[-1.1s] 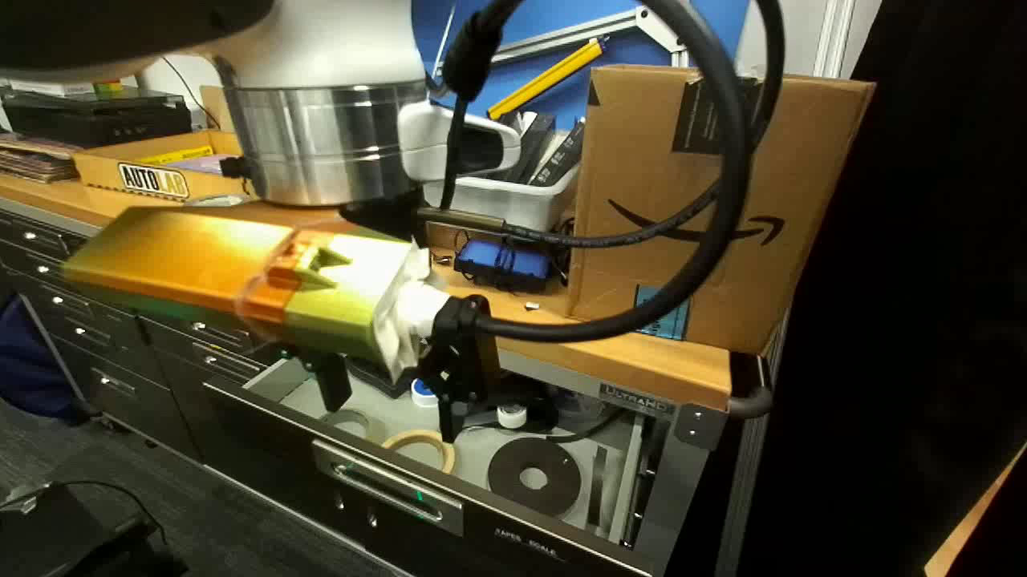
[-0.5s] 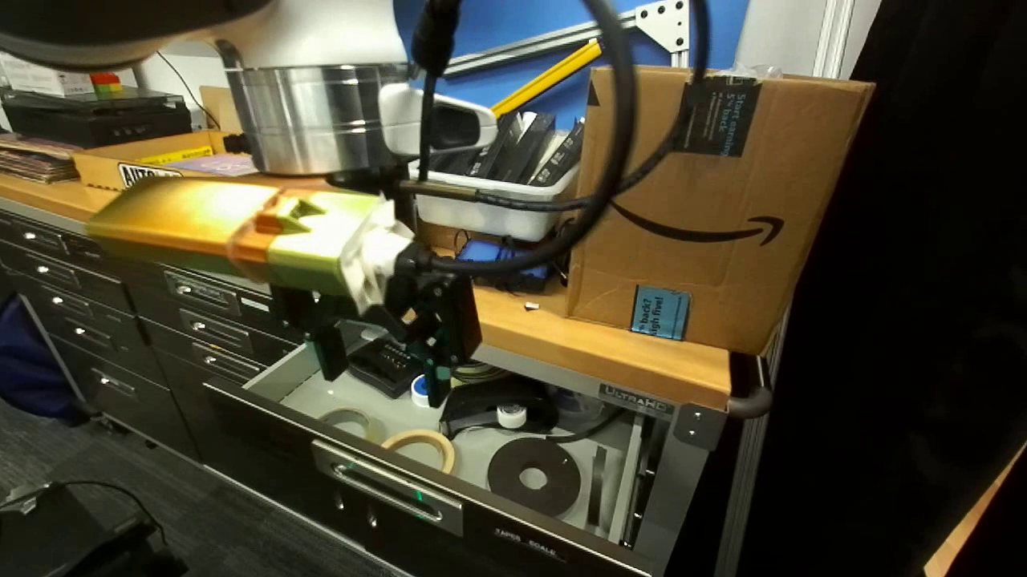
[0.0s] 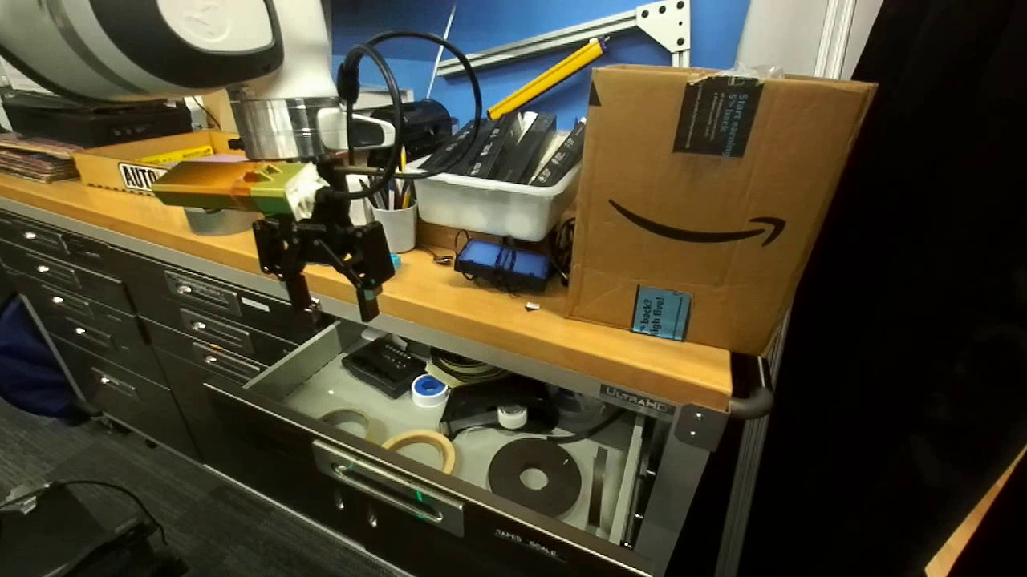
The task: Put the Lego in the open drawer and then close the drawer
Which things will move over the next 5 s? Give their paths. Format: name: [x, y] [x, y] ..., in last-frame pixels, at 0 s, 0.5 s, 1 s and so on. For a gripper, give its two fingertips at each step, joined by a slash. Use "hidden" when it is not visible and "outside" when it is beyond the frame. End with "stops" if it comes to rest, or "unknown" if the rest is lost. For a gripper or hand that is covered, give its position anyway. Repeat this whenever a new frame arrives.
blue Lego brick: [380, 269] [380, 269] [380, 269] [382, 269] [388, 290] [388, 343] [385, 411] [399, 418] hidden [428, 386] hidden
black drawer with metal handle: [449, 450] [449, 450] [449, 450] [449, 450] [449, 450] [449, 450] [449, 450] [449, 450] [449, 450] [461, 435] [484, 401]
gripper: [371, 319]/[306, 311] [389, 287]/[333, 286] [404, 275]/[352, 274] [400, 275]/[367, 273] [403, 290]/[383, 288] [378, 383]/[354, 380] [377, 410]/[345, 404] [411, 441]/[340, 426] [402, 528]/[319, 511] [406, 517]/[341, 491] [439, 441]/[391, 419]

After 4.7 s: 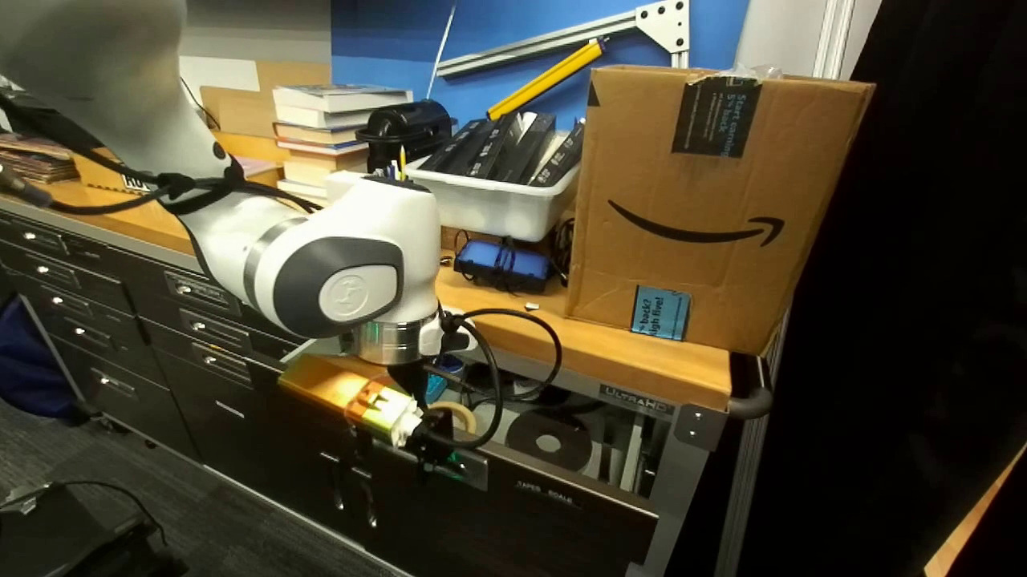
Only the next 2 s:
black drawer with metal handle: [472, 420] [494, 385] [497, 381] stops
gripper: [421, 481]/[365, 454] [454, 414]/[409, 397] [477, 397]/[436, 383] [464, 387]/[417, 376] [402, 363]/[344, 354]

